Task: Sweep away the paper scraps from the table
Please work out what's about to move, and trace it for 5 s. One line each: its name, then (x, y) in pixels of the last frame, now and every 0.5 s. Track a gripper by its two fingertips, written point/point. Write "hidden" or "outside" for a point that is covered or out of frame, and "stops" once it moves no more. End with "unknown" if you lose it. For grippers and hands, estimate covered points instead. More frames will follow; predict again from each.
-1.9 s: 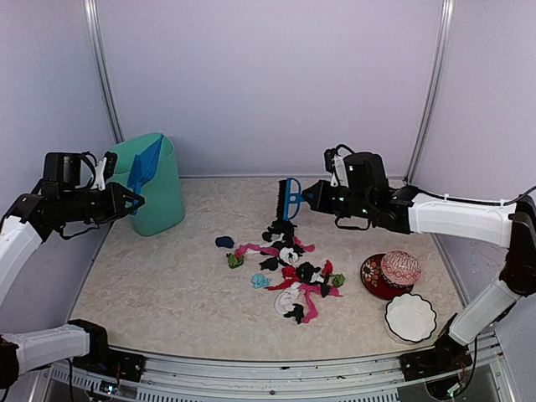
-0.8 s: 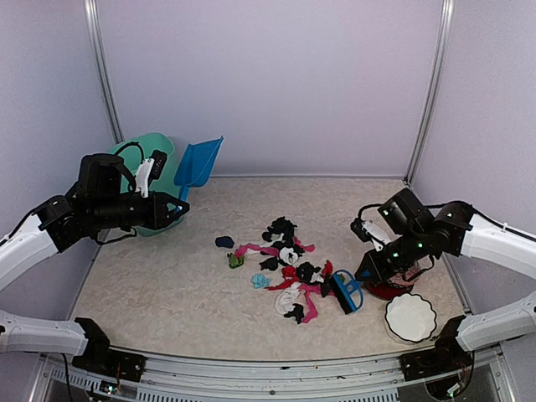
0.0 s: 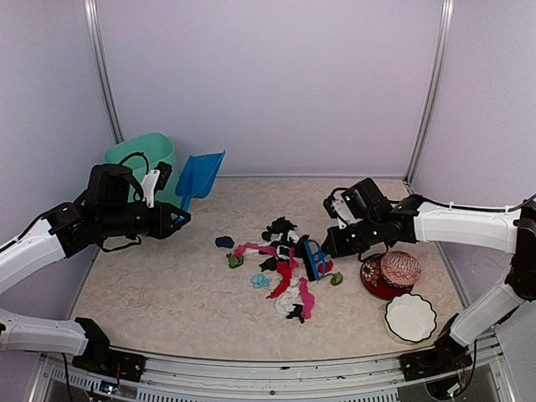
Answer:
blue dustpan: (198, 178) (198, 186) (195, 188) (187, 182) (186, 182) (190, 188) (212, 210) (226, 263) (232, 295) (235, 302) (243, 295)
blue hand brush: (316, 259) (309, 227) (267, 230) (224, 233) (224, 245) (261, 243) (285, 210) (306, 200) (303, 206) (288, 225) (272, 251)
green paper scrap: (234, 260) (234, 260) (234, 260) (234, 260) (237, 261) (249, 270) (250, 271) (250, 271) (250, 271) (251, 276) (252, 286)
pile of mixed paper scraps: (286, 266) (286, 266) (288, 268) (288, 268) (288, 268) (291, 267) (291, 266) (291, 266) (291, 266) (291, 271) (290, 280)
robot's left gripper: (185, 216)/(188, 217) (185, 222)/(189, 223) (183, 225)/(187, 226) (176, 220)/(180, 221) (175, 220)/(179, 220) (177, 223)/(182, 224) (196, 247)/(200, 248) (208, 298)/(212, 300) (203, 325)/(208, 328) (209, 324)/(213, 327) (215, 319)/(219, 322)
robot's right gripper: (324, 249)/(325, 248) (323, 219)/(324, 219) (280, 216)/(281, 216) (232, 223)/(233, 223) (234, 237)/(235, 237) (274, 237)/(275, 237) (297, 203)/(298, 203) (325, 189)/(326, 189) (309, 203)/(309, 202) (292, 223)/(292, 222) (272, 249)/(272, 248)

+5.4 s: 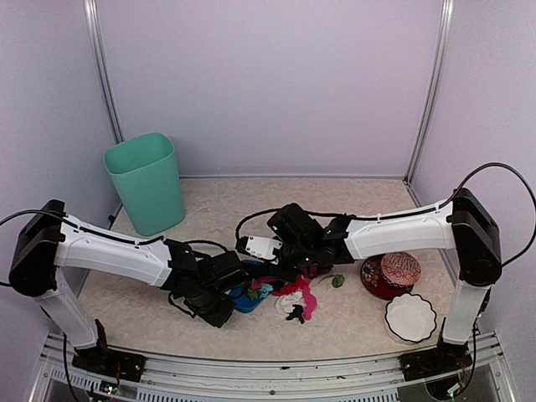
blue dustpan: (249, 290) (250, 290) (248, 287) (241, 273) (229, 249) (217, 227) (202, 186) (178, 148) (163, 141) (148, 138) (142, 129)
blue hand brush: (261, 269) (257, 272) (282, 238) (310, 227) (325, 226) (332, 223) (330, 223) (324, 229) stops
green paper scrap: (253, 293) (245, 303) (245, 299) (239, 282) (227, 257) (216, 235) (199, 193) (174, 155) (157, 144) hidden hidden
light blue paper scrap: (265, 290) (252, 299) (254, 295) (249, 278) (237, 252) (224, 230) (207, 187) (182, 148) (162, 137) hidden hidden
pile of mixed paper scraps: (289, 287) (285, 289) (282, 285) (281, 279) stops
robot's left gripper: (218, 316)/(222, 318) (219, 317)/(223, 319) (222, 315)/(226, 318) (219, 300)/(223, 301) (210, 277)/(215, 278) (201, 259)/(205, 260) (187, 220)/(192, 221) (167, 182)/(171, 182) (154, 170)/(157, 168) (147, 166)/(148, 162) (148, 155)/(147, 151)
robot's right gripper: (265, 266)/(265, 265) (262, 270)/(262, 268) (289, 235)/(290, 234) (323, 224)/(324, 223) (336, 224)/(337, 224) (344, 222)/(345, 222) (342, 221)/(343, 221) (336, 226)/(337, 226) stops

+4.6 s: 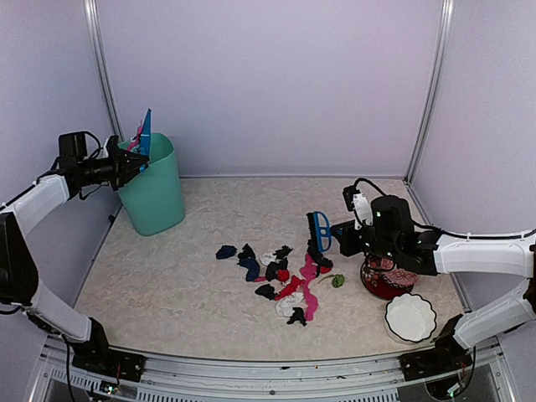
blue dustpan: (145, 137) (142, 127) (147, 109) (173, 159) (181, 184) (179, 182) (177, 186) (176, 185) (176, 186) (177, 188) (181, 191)
blue hand brush: (321, 231) (321, 230) (327, 226) (313, 234) (272, 226) (224, 226) (225, 239) (252, 249) (281, 237) (277, 246) (258, 274)
pile of mixed paper scraps: (285, 278) (285, 278) (285, 278) (285, 278) (285, 278) (285, 278) (286, 279) (289, 281) (293, 281) stops
robot's left gripper: (148, 163)/(148, 160) (147, 151)/(146, 147) (148, 140)/(148, 136) (169, 203)/(172, 201) (173, 223)/(177, 223) (172, 224)/(175, 225) (170, 229)/(173, 229) (168, 228)/(172, 228) (168, 228)/(172, 228) (169, 229)/(173, 229) (172, 231)/(176, 232)
robot's right gripper: (333, 229)/(334, 229) (333, 227)/(334, 227) (340, 225)/(341, 225) (332, 234)/(333, 233) (289, 221)/(289, 221) (240, 223)/(241, 223) (231, 236)/(232, 237) (259, 246)/(260, 246) (300, 244)/(301, 245) (304, 220)/(305, 220) (264, 274)/(265, 274)

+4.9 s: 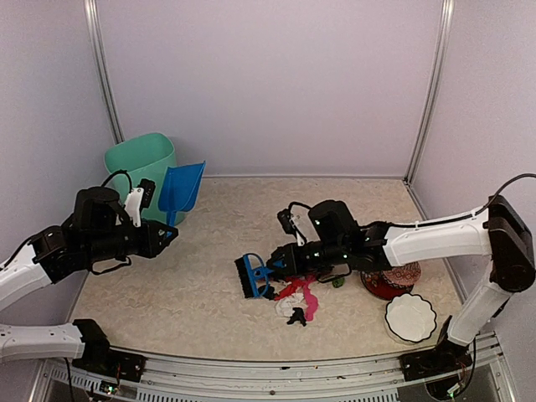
blue dustpan: (180, 190) (183, 192) (199, 212) (214, 249) (231, 267) (246, 260) (244, 260) stops
blue hand brush: (254, 275) (270, 271) (291, 255) (316, 233) (330, 231) (333, 235) (335, 235) (336, 235) (337, 236) (338, 237) (339, 240)
robot's left gripper: (172, 231)/(175, 231) (173, 232)/(177, 233) (188, 248)/(192, 249) (200, 287)/(205, 288) (214, 298)/(219, 300) (225, 285)/(230, 287) (223, 285)/(227, 287) (212, 280)/(232, 286) (213, 282)/(237, 290) (215, 280)/(236, 286) (219, 280)/(228, 283)
robot's right gripper: (269, 265)/(270, 265) (272, 271)/(273, 271) (302, 249)/(303, 248) (336, 212)/(337, 212) (342, 225)/(343, 225) (347, 230)/(348, 230) (348, 230)/(349, 230) (349, 230)/(350, 230) (350, 230)/(351, 230) (350, 231)/(351, 231) (351, 234)/(352, 234)

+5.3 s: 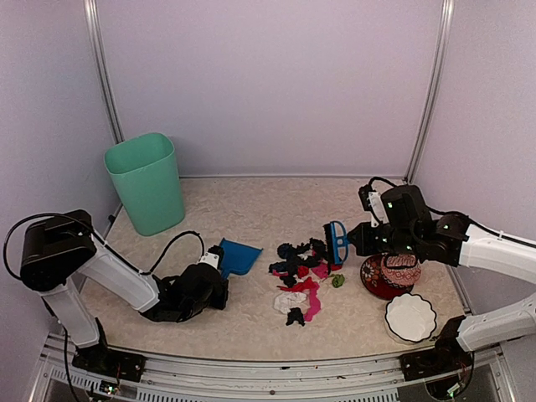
blue dustpan: (237, 258) (237, 265) (248, 297) (257, 333) (265, 328) (272, 317) (274, 304) (272, 295) (270, 287) (267, 275) (245, 231)
blue hand brush: (338, 242) (345, 239) (354, 232) (354, 229) (345, 240) (321, 253) (300, 270) (304, 268) (326, 248) (344, 235) (346, 237)
pile of mixed paper scraps: (302, 277) (302, 277) (302, 277) (302, 277) (302, 277) (296, 280) (285, 283) (279, 280) (276, 274) (271, 264) (266, 254)
white paper scrap: (288, 301) (288, 301) (288, 301) (288, 301) (288, 301) (286, 305) (280, 306) (275, 301) (272, 292) (268, 278) (245, 232)
robot's left gripper: (221, 280)/(226, 282) (219, 283)/(224, 285) (228, 319)/(233, 323) (226, 359)/(230, 363) (235, 348)/(240, 351) (244, 335)/(248, 338) (250, 323)/(254, 325) (251, 316)/(256, 319) (249, 310)/(253, 312) (247, 297)/(252, 299) (229, 259)/(235, 261)
robot's right gripper: (350, 236)/(351, 236) (356, 233)/(357, 233) (363, 227)/(364, 226) (363, 220)/(364, 220) (351, 236)/(352, 236) (326, 254)/(326, 253) (306, 274)/(307, 273) (305, 272)/(306, 271) (332, 243)/(333, 242) (356, 234)/(357, 234) (355, 236)/(356, 236)

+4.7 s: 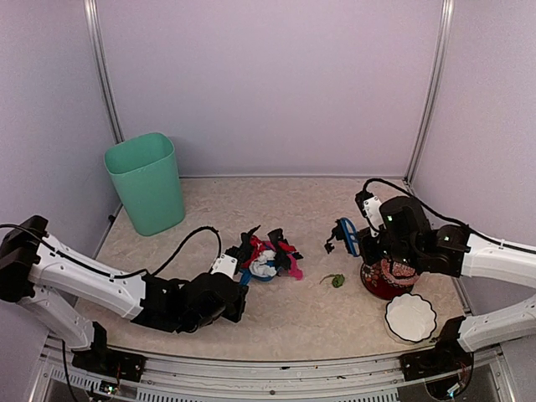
blue dustpan: (263, 260) (226, 201) (188, 157) (160, 149) (153, 145) (150, 137) (148, 124) (153, 113) (181, 130) (207, 184) (219, 239)
blue hand brush: (349, 237) (343, 238) (339, 237) (338, 237) (340, 237) (335, 239) (319, 247) (307, 251) (308, 241) (310, 221) (303, 201)
white paper scrap: (263, 264) (228, 201) (190, 154) (160, 144) hidden hidden hidden hidden hidden hidden hidden
robot's left gripper: (240, 286)/(245, 288) (212, 229)/(218, 230) (168, 180)/(174, 180) (145, 170)/(149, 168) (139, 163)/(141, 159) (142, 157)/(141, 152) (137, 144)/(136, 140) (139, 144)/(139, 140) (167, 152)/(169, 149) (188, 213)/(192, 212) (197, 264)/(202, 265)
robot's right gripper: (358, 235)/(360, 234) (352, 236)/(354, 236) (348, 234)/(349, 234) (347, 234)/(348, 233) (351, 234)/(352, 233) (350, 235)/(351, 235) (334, 239)/(335, 238) (321, 247)/(321, 246) (322, 238)/(323, 238) (330, 211)/(331, 210) (316, 196)/(317, 196)

